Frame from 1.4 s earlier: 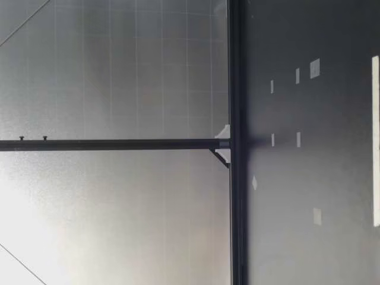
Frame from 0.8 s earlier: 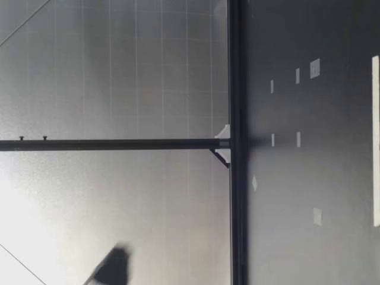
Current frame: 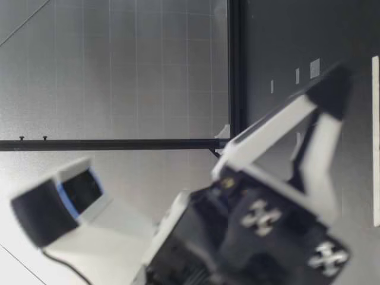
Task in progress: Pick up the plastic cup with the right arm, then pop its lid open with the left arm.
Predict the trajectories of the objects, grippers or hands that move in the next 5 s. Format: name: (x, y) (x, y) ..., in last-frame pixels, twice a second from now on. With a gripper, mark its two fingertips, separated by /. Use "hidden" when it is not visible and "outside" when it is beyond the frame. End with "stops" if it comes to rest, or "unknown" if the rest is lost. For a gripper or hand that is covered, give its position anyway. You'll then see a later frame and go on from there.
clear plastic cup with lid: hidden hidden hidden hidden hidden hidden hidden (168, 62) (220, 52) (257, 37) (171, 27)
left gripper: (346, 67)/(338, 64) outside outside outside outside outside outside (132, 105)/(220, 97) (117, 105)/(206, 97) (113, 109)/(189, 105) (175, 125)/(188, 139)
right gripper: outside outside outside outside outside outside outside (188, 65)/(173, 57) (245, 58)/(226, 52) (288, 46)/(269, 47) (195, 37)/(195, 49)

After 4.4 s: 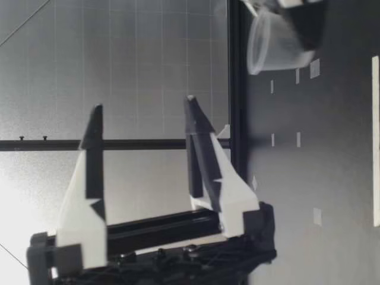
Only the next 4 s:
clear plastic cup with lid: (280, 40) (166, 25) (191, 34) (196, 35) (201, 36) (204, 37) stops
left gripper: (99, 105)/(190, 96) (170, 126)/(185, 142) (194, 119)/(201, 124) stops
right gripper: (312, 49)/(289, 46) (189, 34)/(191, 48) (217, 46)/(213, 55) (221, 47)/(217, 56) (226, 48)/(221, 57) (230, 48)/(224, 57) stops

